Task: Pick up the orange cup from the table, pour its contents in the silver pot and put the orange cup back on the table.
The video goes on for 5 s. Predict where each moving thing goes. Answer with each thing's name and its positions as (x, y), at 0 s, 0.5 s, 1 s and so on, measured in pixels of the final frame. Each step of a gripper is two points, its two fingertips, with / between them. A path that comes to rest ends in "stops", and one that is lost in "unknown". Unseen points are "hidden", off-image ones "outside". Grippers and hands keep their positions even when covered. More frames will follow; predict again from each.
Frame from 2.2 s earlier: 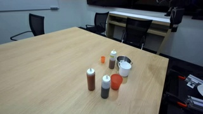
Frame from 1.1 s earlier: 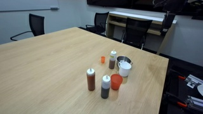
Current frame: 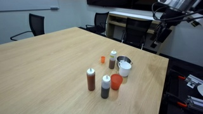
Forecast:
gripper: (151, 40)/(152, 47) (150, 51)/(152, 59) (148, 50)/(150, 58) (140, 63)/(141, 73) (138, 70)/(140, 81) (139, 70)/(140, 82) (135, 71)/(136, 82) (129, 74)/(128, 85) (123, 80)/(121, 91) (119, 79)/(116, 89) (115, 77)/(112, 86)

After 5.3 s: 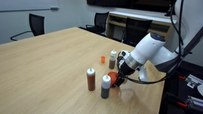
large orange cup: (113, 79) (111, 80) (111, 81) (108, 79) (106, 79) stops
gripper: (116, 77)/(113, 86) (115, 79)/(112, 89) (116, 81)/(114, 90) (113, 83)/(112, 86) (112, 84)/(112, 86) (114, 81)/(112, 88) (111, 75)/(109, 84) (109, 75)/(107, 85) (108, 77)/(107, 83) (109, 77)/(107, 83) (114, 80)/(114, 87)

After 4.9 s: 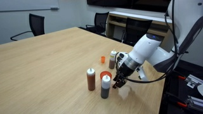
large orange cup: (106, 79) (106, 79) (106, 79) (105, 79) (105, 79) (105, 78) (104, 78) (103, 77) (110, 78) (118, 79) (127, 80)
gripper: (114, 81)/(114, 88) (114, 76)/(114, 82) (112, 74)/(112, 80) (110, 74)/(110, 82) (108, 75)/(108, 84) (106, 75)/(106, 83) (105, 76)/(105, 84) (104, 76)/(104, 82) (104, 75)/(104, 81) (115, 75)/(116, 81) (127, 78)/(131, 86)

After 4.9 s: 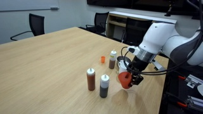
large orange cup: (125, 80) (134, 75) (134, 65) (138, 59) (144, 53) (144, 45) (139, 47) (136, 50) (134, 51) (132, 51) (131, 51)
gripper: (126, 78)/(129, 85) (136, 74)/(138, 81) (136, 64)/(136, 69) (141, 58)/(139, 63) (147, 53)/(146, 57) (146, 43)/(148, 47) (139, 46)/(141, 50) (138, 49)/(141, 53) (136, 49)/(139, 53) (132, 49)/(136, 53) (131, 48)/(136, 52)

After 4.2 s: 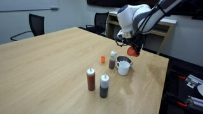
large orange cup: (133, 52) (132, 51) (130, 50) (129, 49) (128, 47) (127, 47) (127, 47) hidden hidden hidden (132, 51)
gripper: (133, 49)/(137, 53) (132, 49)/(136, 53) (130, 47)/(135, 51) (128, 45)/(134, 49) (128, 43)/(133, 47) (127, 43)/(132, 46) (126, 43)/(132, 46) (126, 42)/(132, 45) (127, 43)/(133, 46) (128, 42)/(133, 46) (130, 44)/(135, 49)

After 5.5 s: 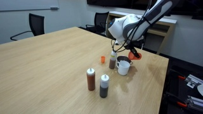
large orange cup: (135, 56) (134, 58) (138, 61) (139, 62) (139, 64) (138, 67) (139, 70) stops
gripper: (135, 53)/(138, 57) (136, 56)/(138, 60) (140, 60)/(140, 63) (143, 62)/(142, 65) (142, 64)/(140, 67) (141, 68)/(138, 71) (142, 69)/(138, 73) (142, 69)/(138, 73) (142, 69)/(138, 73) (141, 67)/(137, 72) (141, 66)/(138, 71)

